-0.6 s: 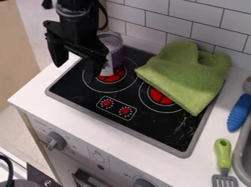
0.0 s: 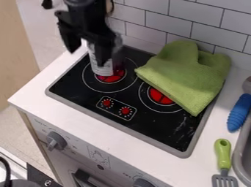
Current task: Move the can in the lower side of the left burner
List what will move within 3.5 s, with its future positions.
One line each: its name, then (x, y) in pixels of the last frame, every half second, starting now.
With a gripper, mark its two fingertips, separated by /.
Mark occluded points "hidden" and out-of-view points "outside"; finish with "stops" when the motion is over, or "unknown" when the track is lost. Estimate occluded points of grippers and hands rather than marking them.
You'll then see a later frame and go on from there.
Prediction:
purple and white can: (106, 54) (106, 54) (106, 54) (106, 54) (104, 55) (99, 59) (87, 68) (82, 75)
black robot gripper: (72, 52)/(101, 66) (83, 36)/(110, 48) (93, 20)/(118, 31) (103, 26)/(128, 36) (106, 33)/(130, 42) (98, 42)/(121, 52) (85, 50)/(109, 61) (80, 55)/(105, 67)

